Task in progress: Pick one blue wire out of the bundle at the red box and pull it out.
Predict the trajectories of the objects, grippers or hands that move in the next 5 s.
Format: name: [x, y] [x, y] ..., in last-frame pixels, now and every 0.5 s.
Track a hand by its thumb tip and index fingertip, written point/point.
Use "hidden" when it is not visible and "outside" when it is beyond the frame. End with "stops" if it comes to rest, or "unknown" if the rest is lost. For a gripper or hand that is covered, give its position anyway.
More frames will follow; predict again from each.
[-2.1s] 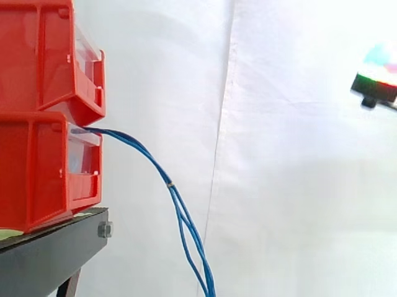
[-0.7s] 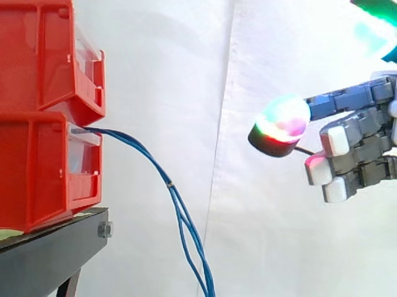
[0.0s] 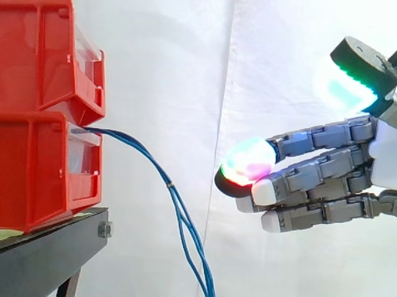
bundle of blue wires: [171, 187] [171, 187] [171, 187] [171, 187] [176, 186] [183, 184] [187, 183] [188, 183] [189, 182] [193, 178] [196, 177]
five-fingered robot hand: [327, 88]/[239, 166] [302, 153]/[225, 222] [257, 184]/[179, 247] [229, 163]/[147, 226] [217, 146]/[140, 206] [214, 145]/[145, 200] [213, 143]/[149, 197] [210, 147]/[152, 195] [206, 154]/[153, 192] [197, 152]/[147, 180] [197, 155]/[155, 179]

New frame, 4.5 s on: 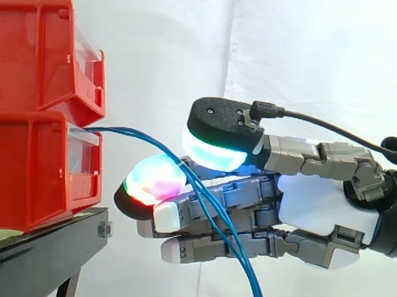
bundle of blue wires: [193, 178] [196, 177] [199, 176] [206, 170] [218, 163] [225, 164] [235, 154] [248, 148] [252, 147] stops
five-fingered robot hand: [197, 152]/[147, 180] [197, 155]/[155, 179] [196, 159]/[162, 179] [198, 150]/[169, 167] [207, 140]/[180, 159] [215, 145]/[192, 165] [223, 135]/[203, 155] [241, 133]/[221, 153] [238, 113]/[224, 152] [235, 122]/[224, 152] [244, 129]/[225, 152]

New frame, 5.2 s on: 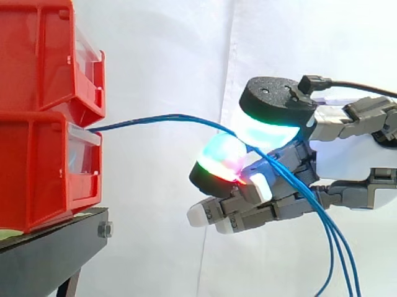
bundle of blue wires: [252, 147] [252, 147] [252, 147] [253, 143] [259, 140] [262, 137] [259, 137] [257, 136] [259, 134] stops
five-fingered robot hand: [249, 130]/[225, 152] [244, 133]/[225, 150] [239, 127]/[224, 147] [235, 105]/[222, 145] [242, 123]/[225, 140] [240, 110]/[227, 137] [237, 110]/[227, 136] [239, 115]/[226, 135] [238, 88]/[225, 135] [237, 88]/[226, 134] [235, 96]/[228, 134]

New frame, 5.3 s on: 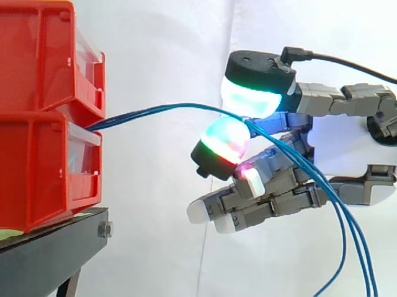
bundle of blue wires: [260, 132] [262, 128] [264, 124] [263, 118] [264, 118] [268, 121] [272, 127] [270, 133] [268, 134] stops
five-fingered robot hand: [234, 101]/[228, 134] [236, 97]/[229, 129] [237, 94]/[230, 124] [238, 88]/[231, 117] [243, 82]/[232, 116] [249, 77]/[234, 119] [248, 97]/[245, 131] [248, 109]/[249, 139] [249, 112]/[249, 141] [250, 113]/[247, 142] [263, 136]/[246, 142]

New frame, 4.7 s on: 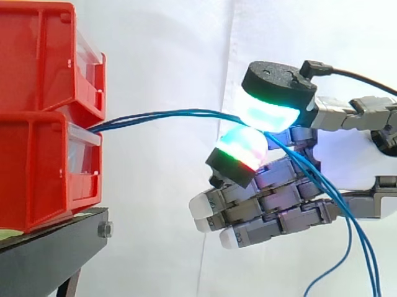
bundle of blue wires: [265, 133] [266, 135] [259, 137] [261, 138] [262, 138] [259, 138] [257, 137] [255, 136] [257, 135] [259, 135] [256, 135]
five-fingered robot hand: [251, 113]/[246, 142] [271, 152]/[246, 142] [252, 75]/[241, 147] [249, 99]/[243, 147] [248, 118]/[245, 147] [251, 120]/[244, 145] [255, 123]/[243, 143] [257, 123]/[242, 141] [258, 119]/[240, 140] [258, 114]/[239, 139] [257, 122]/[239, 139]

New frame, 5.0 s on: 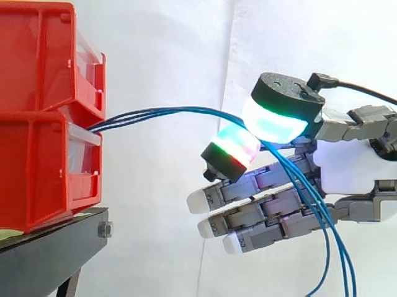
bundle of blue wires: [256, 135] [259, 131] [261, 131] [258, 130] [257, 129] [256, 129] [259, 130] [261, 132] stops
five-fingered robot hand: [257, 122]/[239, 139] [263, 118]/[242, 136] [259, 113]/[242, 135] [260, 117]/[244, 137] [261, 120]/[244, 137] [261, 123]/[244, 137] [254, 103]/[242, 137] [252, 88]/[242, 138] [254, 93]/[243, 139] [254, 101]/[244, 138] [254, 108]/[246, 137]

